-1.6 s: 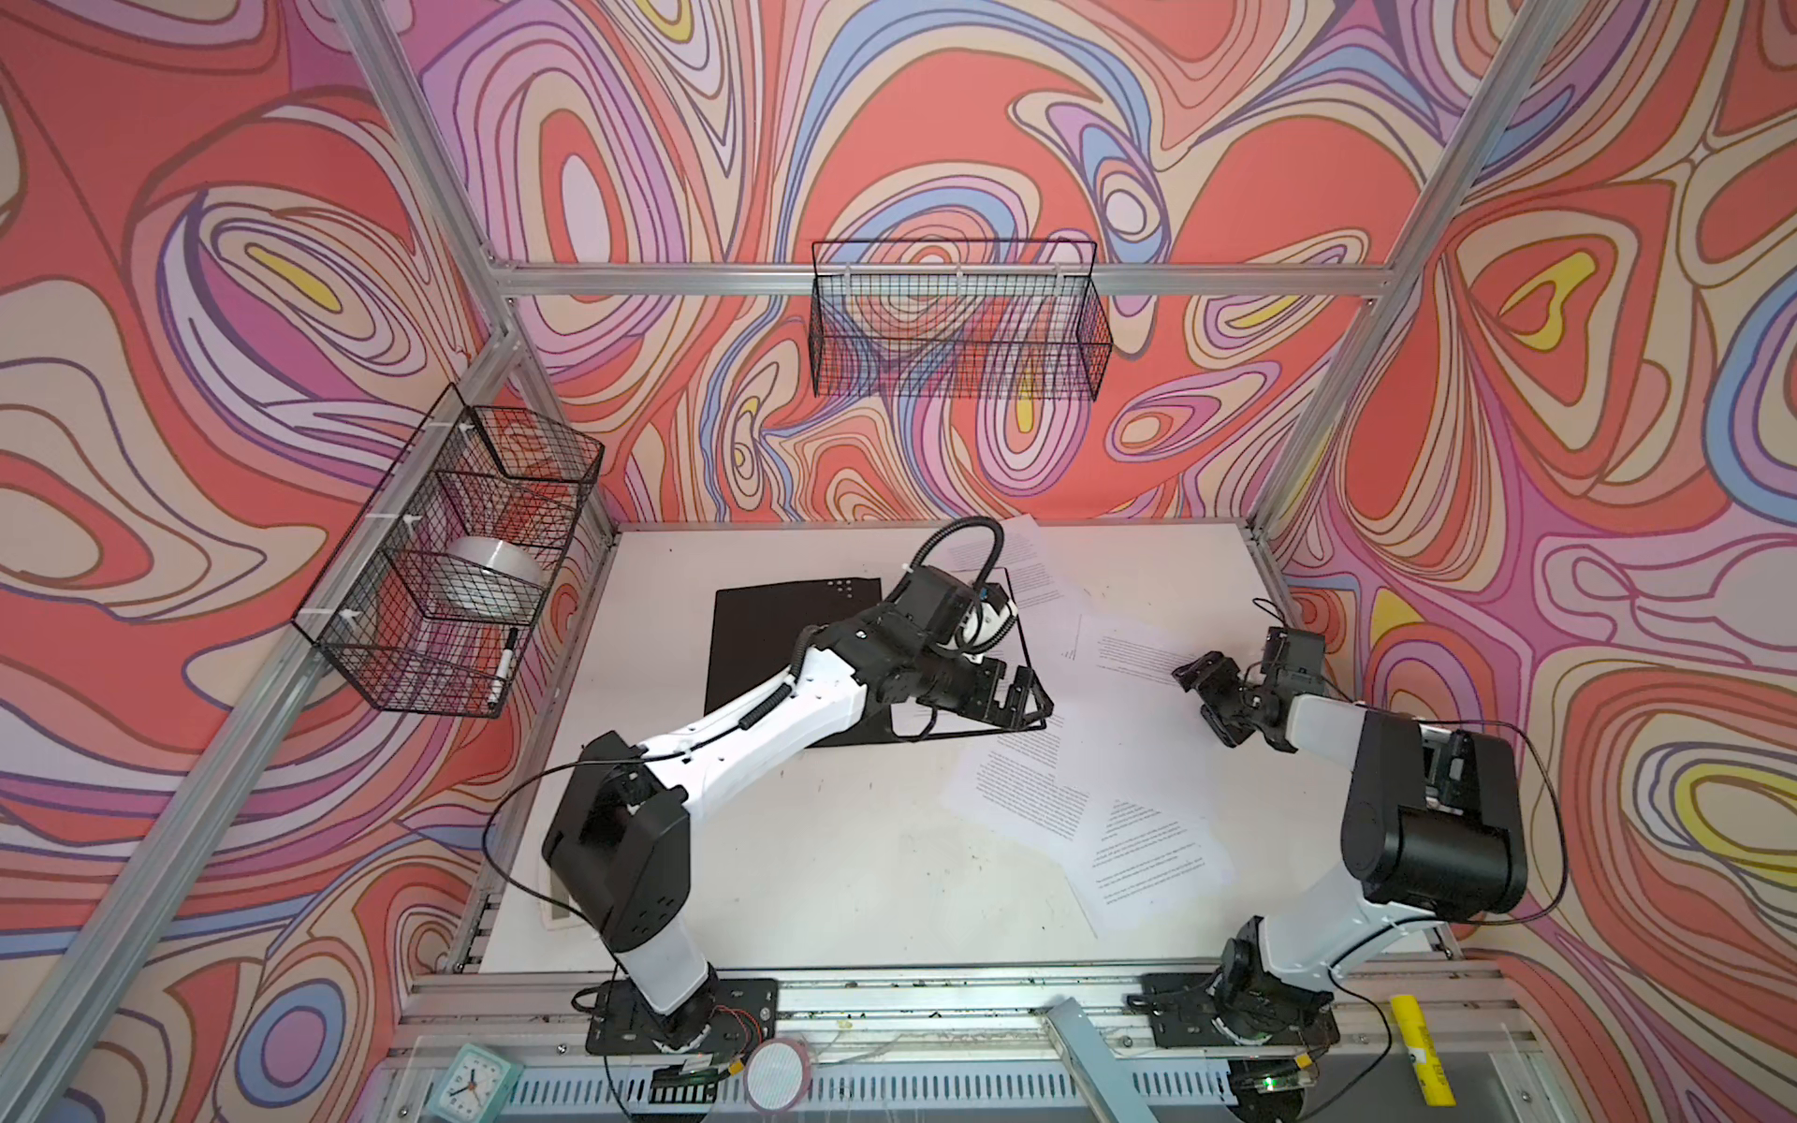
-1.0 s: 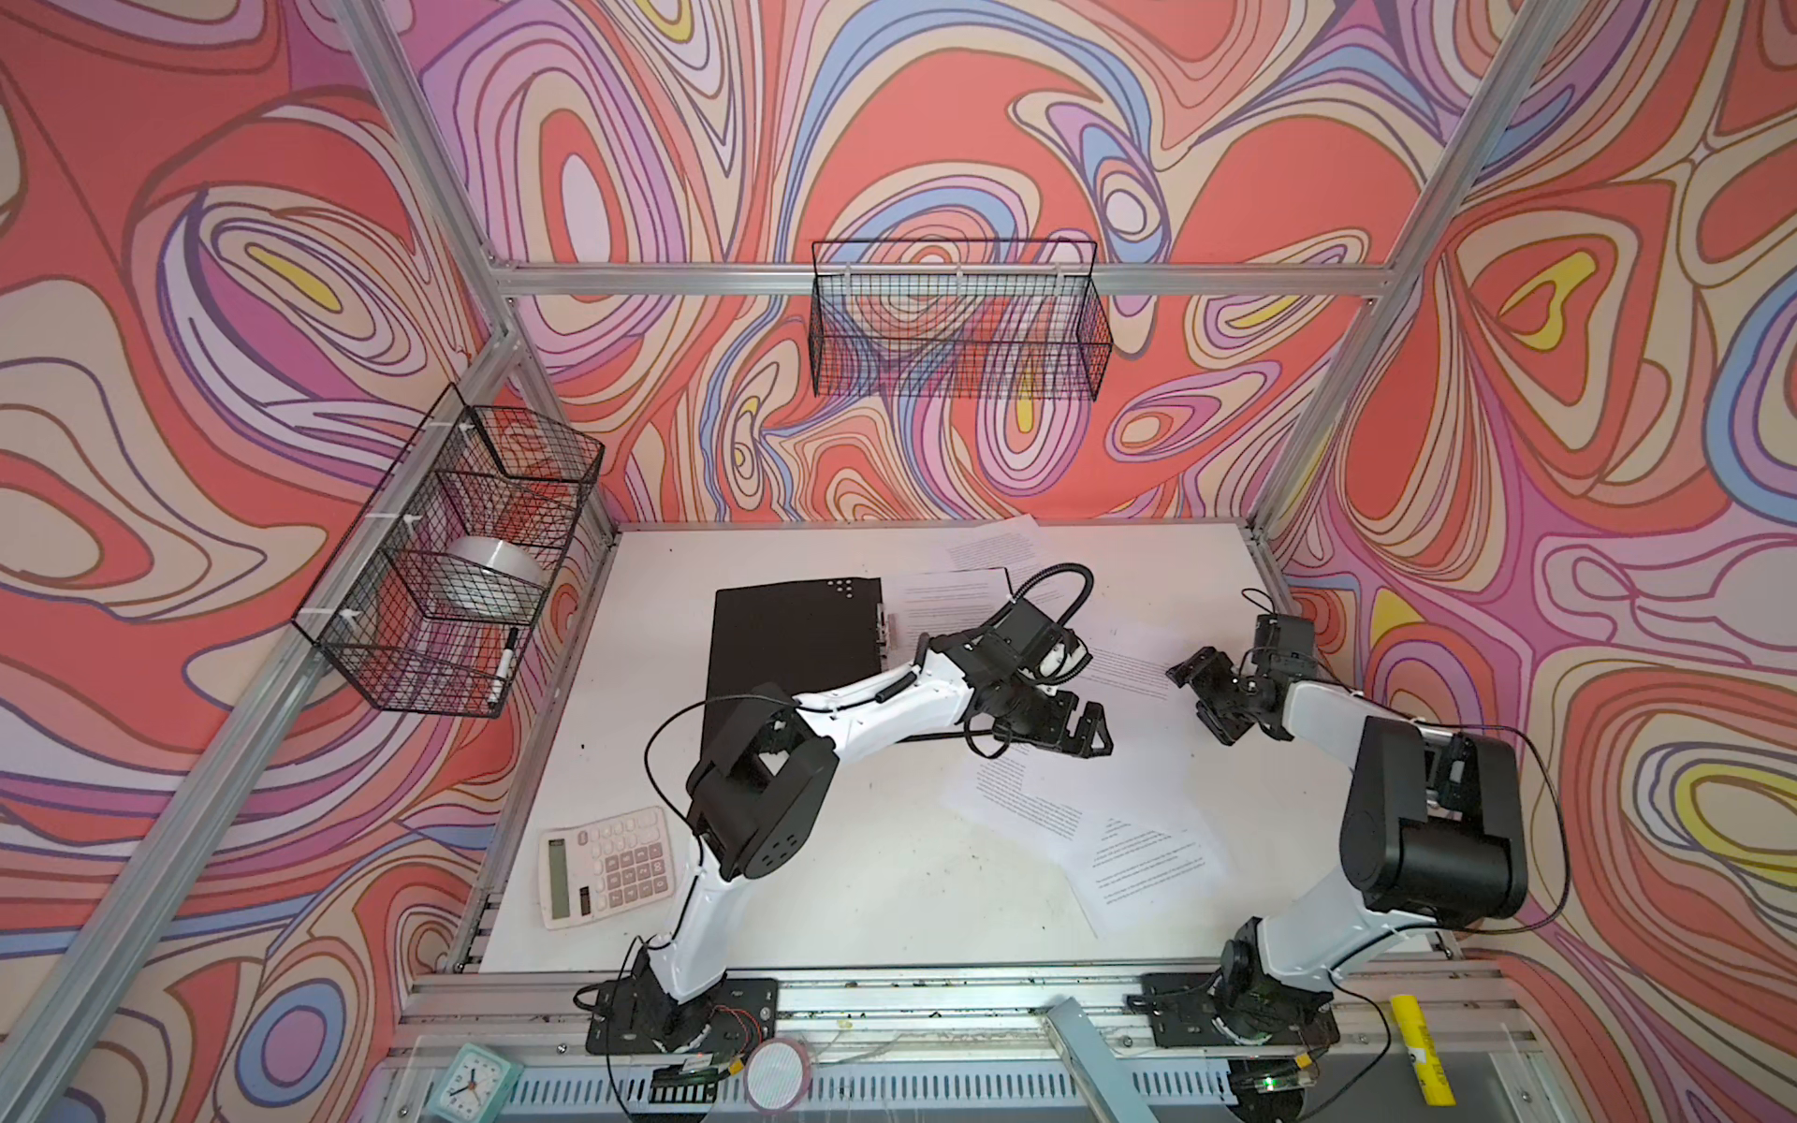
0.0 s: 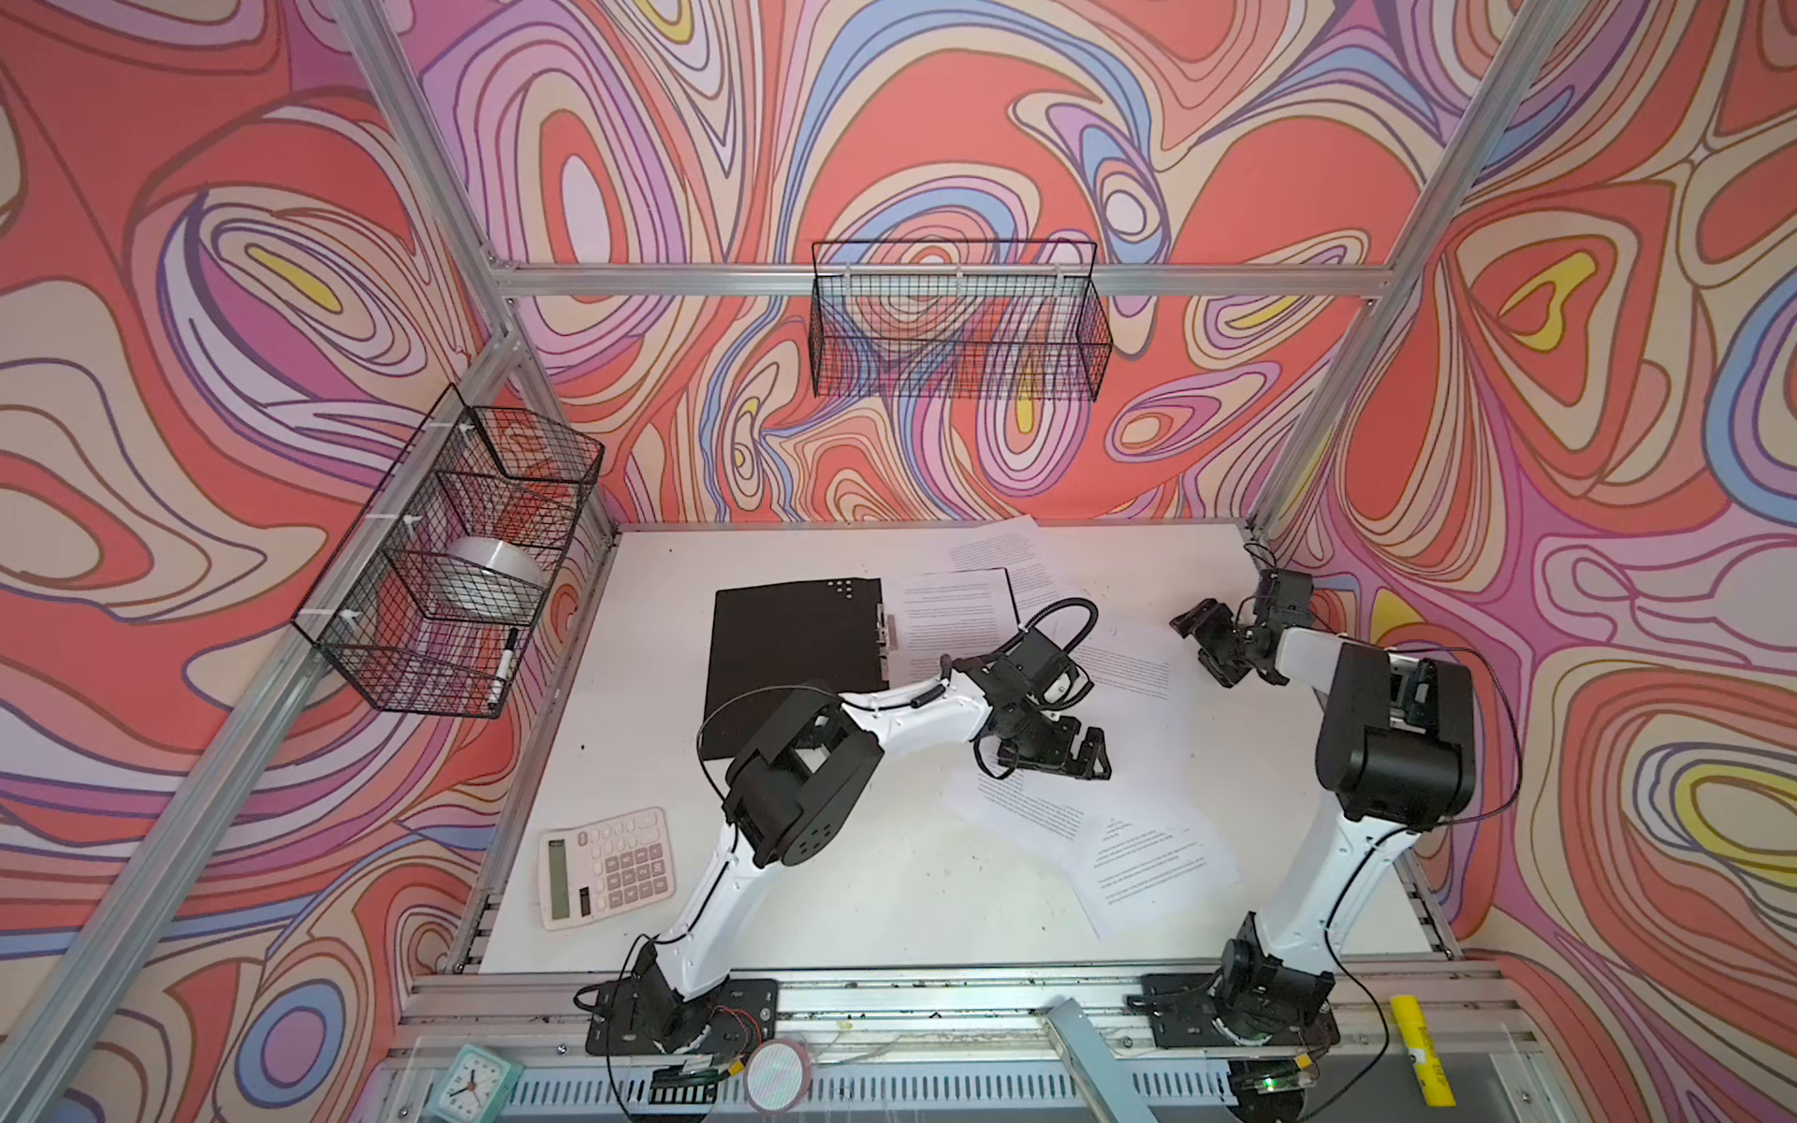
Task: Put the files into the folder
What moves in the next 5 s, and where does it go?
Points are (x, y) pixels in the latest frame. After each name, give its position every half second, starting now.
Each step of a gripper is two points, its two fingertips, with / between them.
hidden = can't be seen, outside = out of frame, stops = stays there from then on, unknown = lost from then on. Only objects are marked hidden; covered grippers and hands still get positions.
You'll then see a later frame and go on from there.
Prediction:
robot's right gripper: (1172, 623)/(1199, 658) (1161, 629)/(1187, 664) (1147, 665)/(1172, 703) (1141, 685)/(1164, 728) (1161, 716)/(1195, 759) (1156, 714)/(1190, 755) (1131, 694)/(1157, 736) (1119, 649)/(1137, 690) (1139, 658)/(1171, 700) (1149, 740)/(1193, 792) (1135, 726)/(1172, 778)

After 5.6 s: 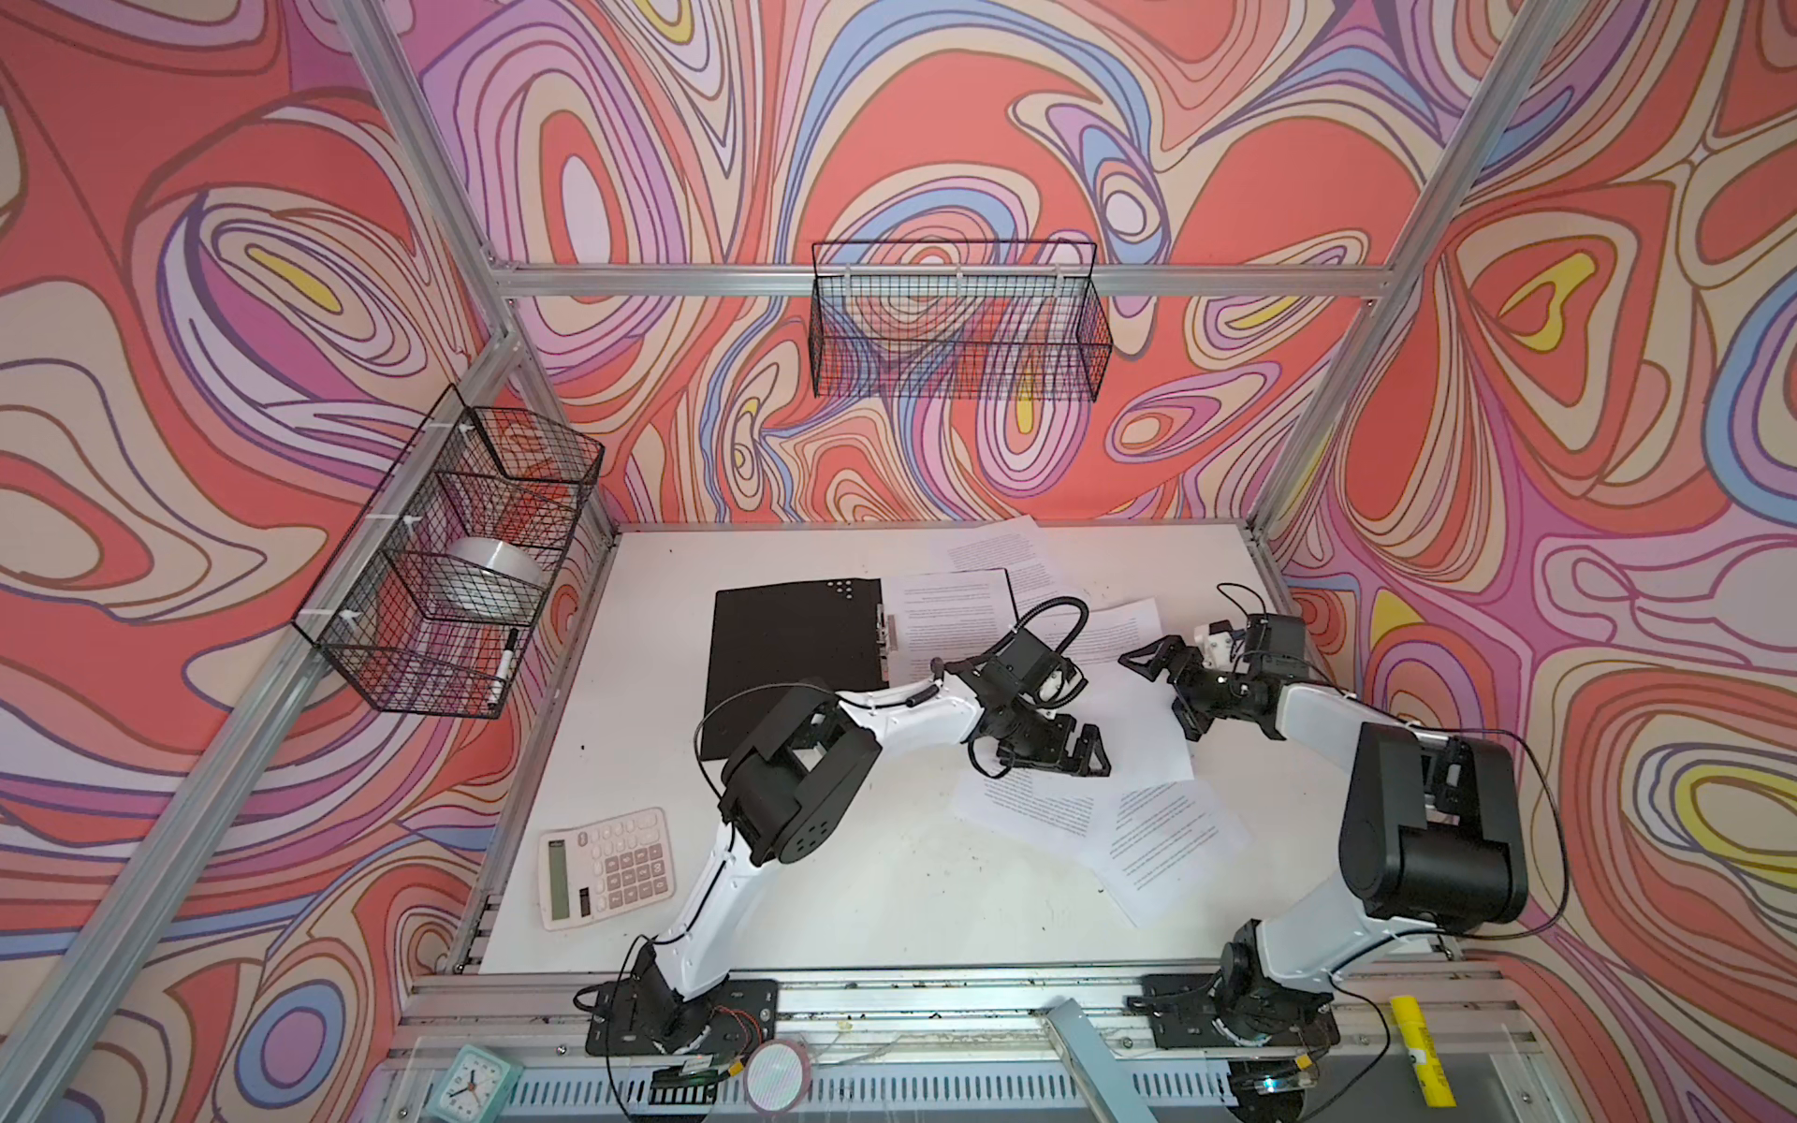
printed white paper sheet: (1118, 696) (1118, 699) (1112, 696) (1113, 696) (1116, 695) (1101, 674) (1059, 626) (1016, 578) (966, 596) (963, 646) (963, 642)
robot's left gripper: (1051, 768)/(1107, 775) (1049, 767)/(1105, 774) (1050, 766)/(1106, 773) (1040, 763)/(1099, 770) (1005, 683)/(1064, 688) (911, 675)/(975, 686) (888, 659)/(956, 680) stops
robot's right gripper: (1120, 658)/(1147, 703) (1131, 664)/(1151, 691) (1148, 677)/(1148, 677) (1153, 675)/(1154, 676) (1165, 669)/(1165, 670) (1183, 661)/(1184, 662) (1175, 588)/(1176, 588) (1012, 546)/(1013, 546) (1007, 563)/(1008, 564) (1006, 621)/(1007, 621) (1007, 608)/(1008, 609)

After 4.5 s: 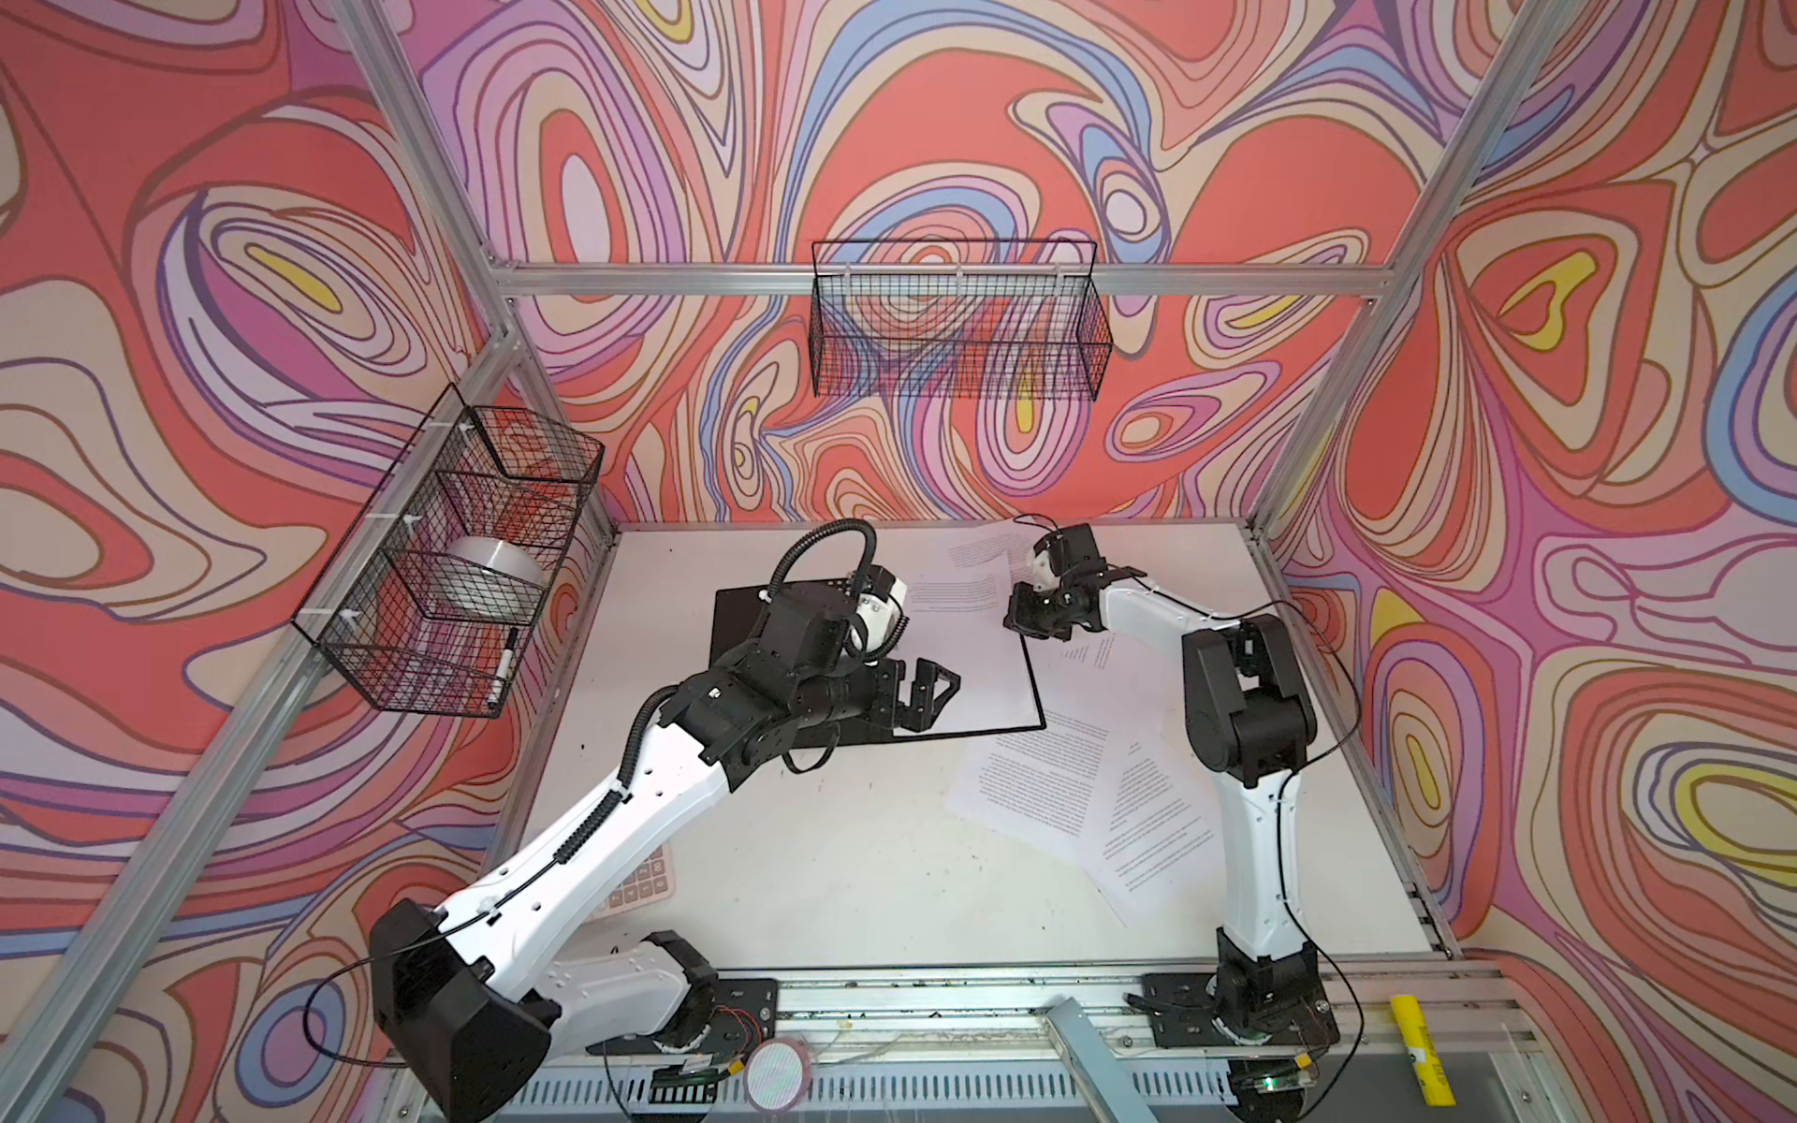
robot's right gripper: (1006, 621)/(1007, 621) (1007, 608)/(1008, 609) (1005, 611)/(1005, 611) (1005, 622)/(1005, 622) (1004, 624)/(1004, 624) (1002, 628)/(1003, 628) (999, 626)/(999, 626) (996, 624)/(997, 624) (984, 618)/(1025, 626) (1069, 594)/(1124, 617) (1174, 715)/(1225, 764)

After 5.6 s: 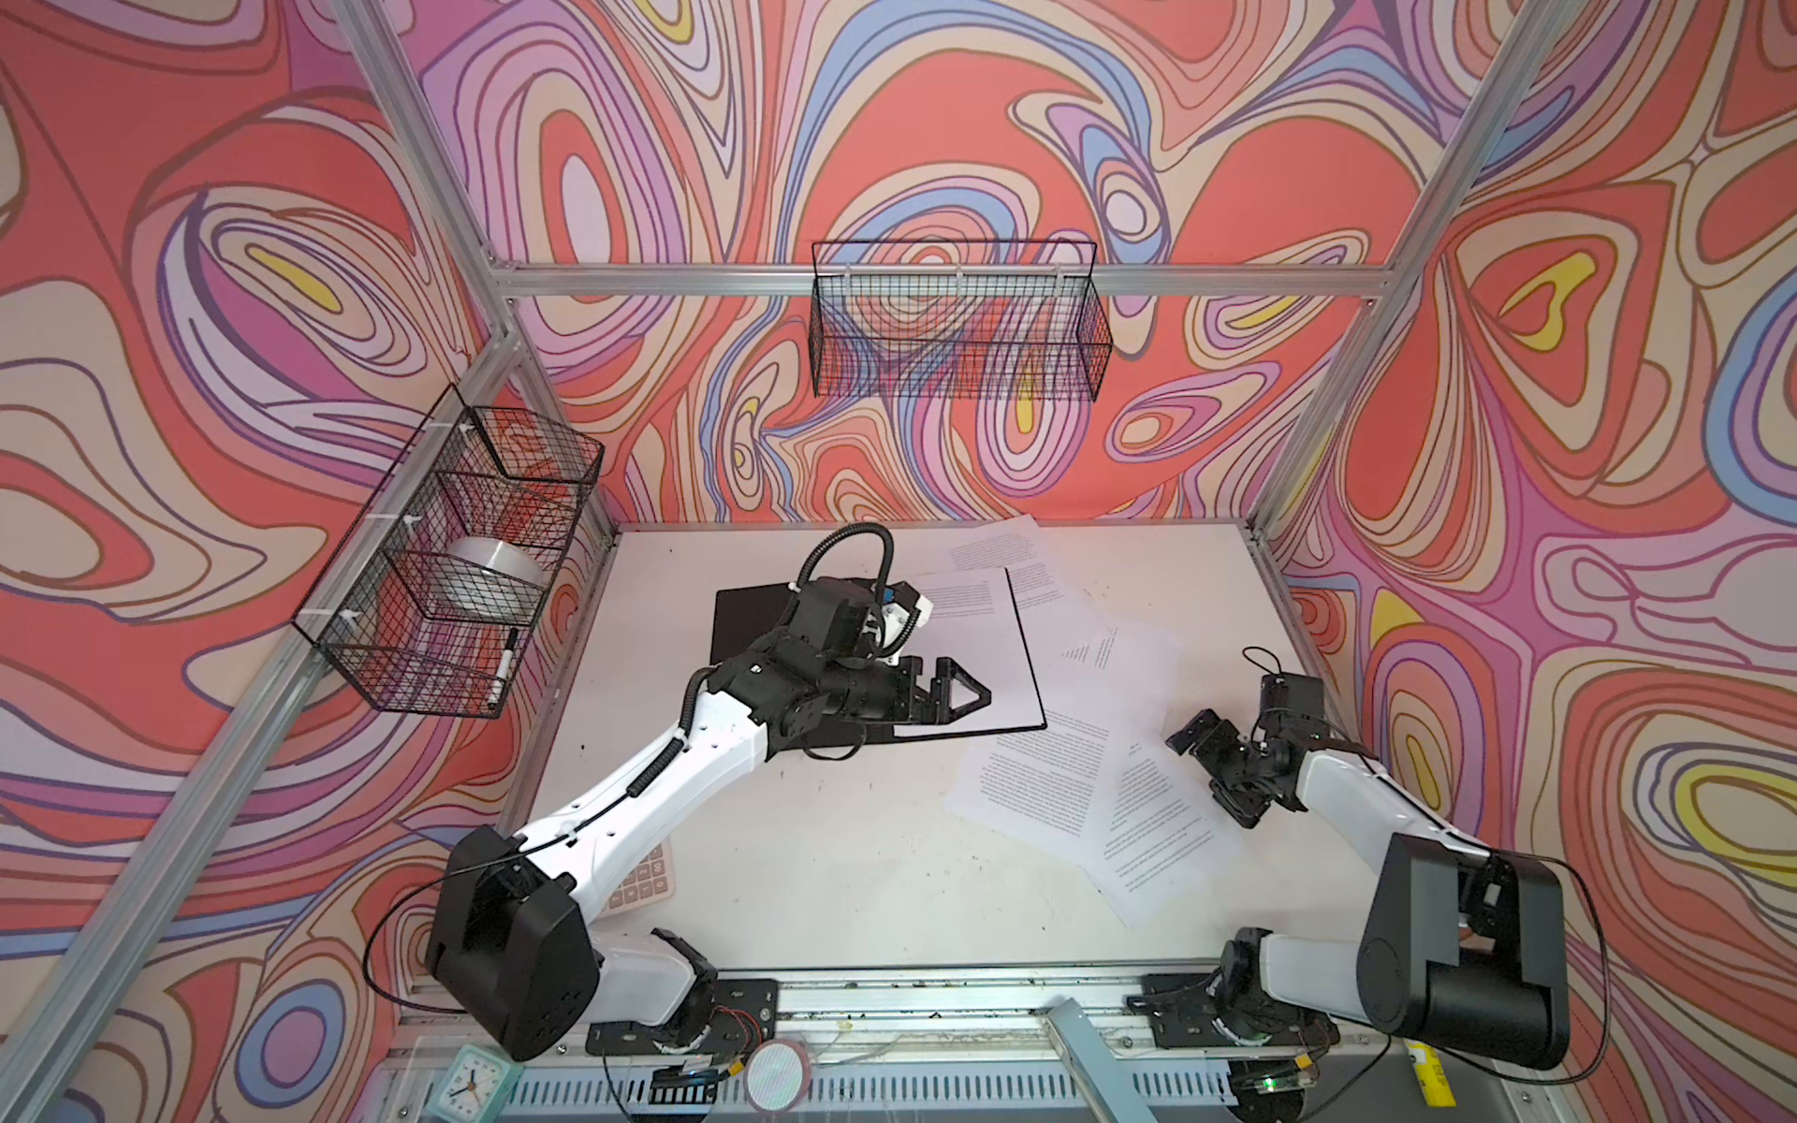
printed white paper sheet: (1140, 823) (1114, 817) (1089, 817) (1089, 817) (1083, 816) (1068, 809) (1062, 800) (1067, 799) stops
printed white paper sheet: (1045, 778) (1048, 766) (1053, 755) (1053, 755) (1053, 751) stops
robot's left gripper: (935, 702)/(988, 700) (962, 767)/(1019, 772) (1036, 803)/(1095, 809) (1036, 811)/(1095, 814) (1024, 806)/(1084, 815) stops
robot's right gripper: (1169, 741)/(1214, 795) (1146, 736)/(1180, 785) (1144, 764)/(1182, 815) (1165, 784)/(1210, 839) (1131, 764)/(1173, 812) (1093, 754)/(1133, 797) (1079, 743)/(1115, 783) (1072, 708)/(1106, 743) (1086, 714)/(1112, 740) (1108, 744)/(1120, 754) (1122, 759)/(1125, 761)

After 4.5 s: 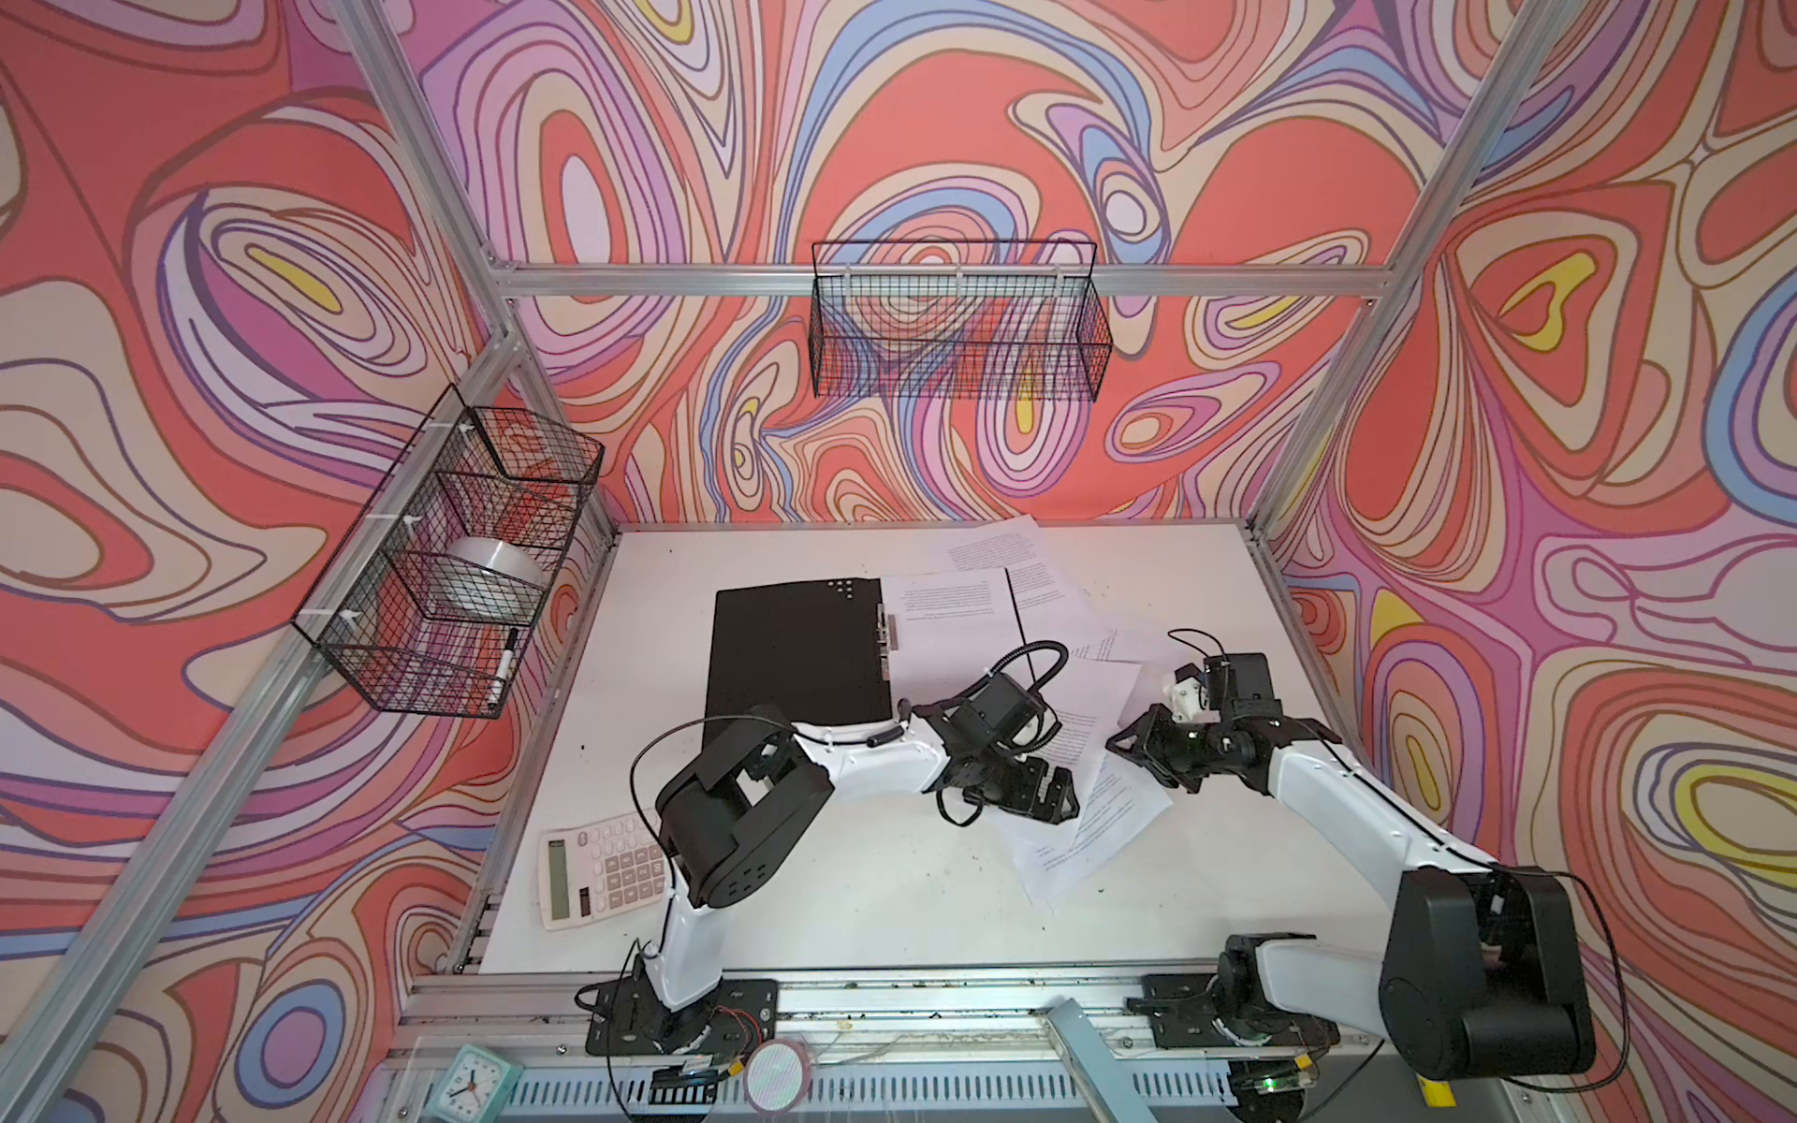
robot's right gripper: (1108, 744)/(1120, 754) (1122, 759)/(1125, 761) (1140, 759)/(1140, 760) (1184, 737)/(1185, 737) (1140, 783)/(1188, 824) (1115, 761)/(1162, 810) (1086, 742)/(1125, 787) (1064, 716)/(1090, 755) (1044, 705)/(1073, 739) (1047, 707)/(1080, 735) (1065, 728)/(1094, 754)

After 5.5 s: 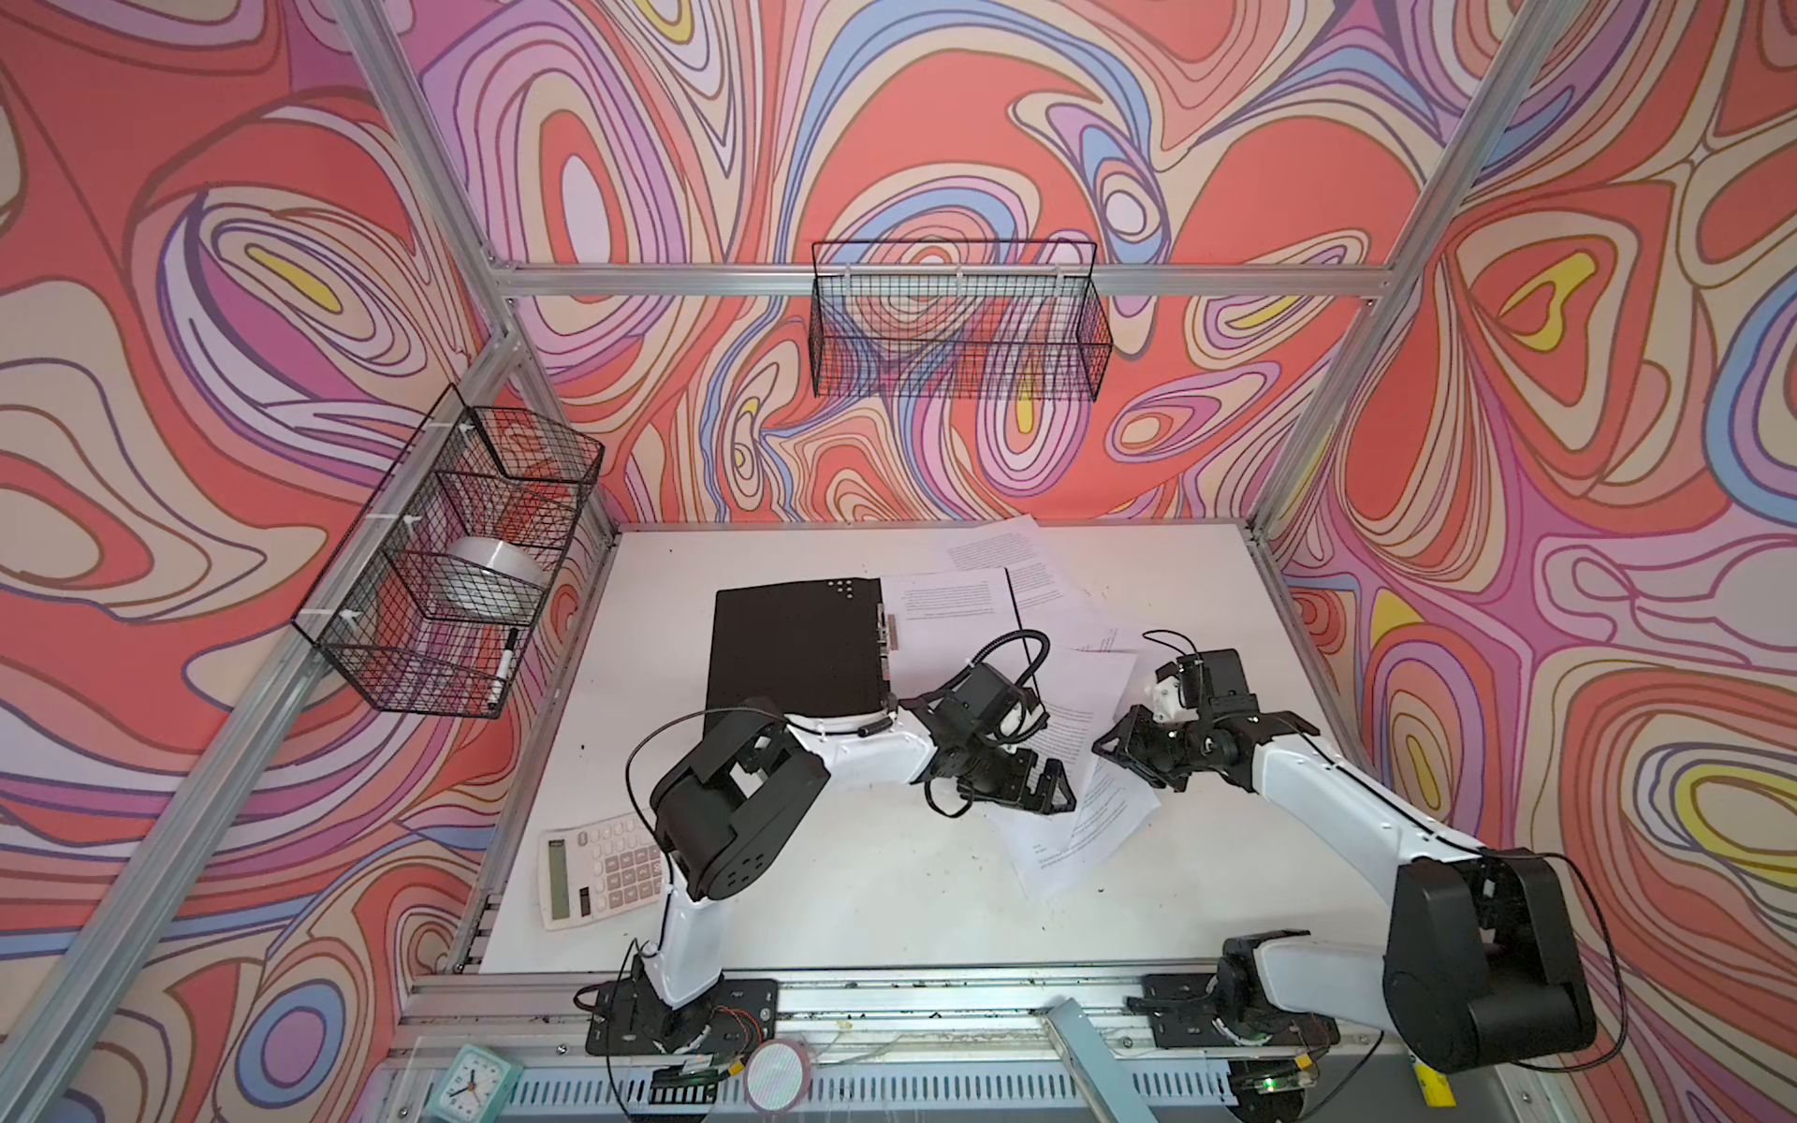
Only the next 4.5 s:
printed white paper sheet: (1070, 797) (1070, 797) (1071, 797) (1078, 795) (1130, 767) (1171, 730) (1192, 683) (1138, 631) (1060, 591) (1002, 584)
robot's left gripper: (1013, 797)/(1071, 807) (1013, 797)/(1070, 806) (1013, 796)/(1070, 806) (1015, 799)/(1071, 807) (1033, 777)/(1088, 782) (959, 711)/(1022, 734) (833, 693)/(910, 714) (837, 704)/(909, 729) stops
robot's right gripper: (1094, 747)/(1108, 758) (1105, 754)/(1115, 761) (1118, 763)/(1119, 764) (1132, 758)/(1133, 759) (1174, 741)/(1175, 742) (1210, 695)/(1211, 695) (1199, 655)/(1200, 656) (1131, 595)/(1132, 595) (1050, 551)/(1050, 552) (1048, 588)/(1048, 589)

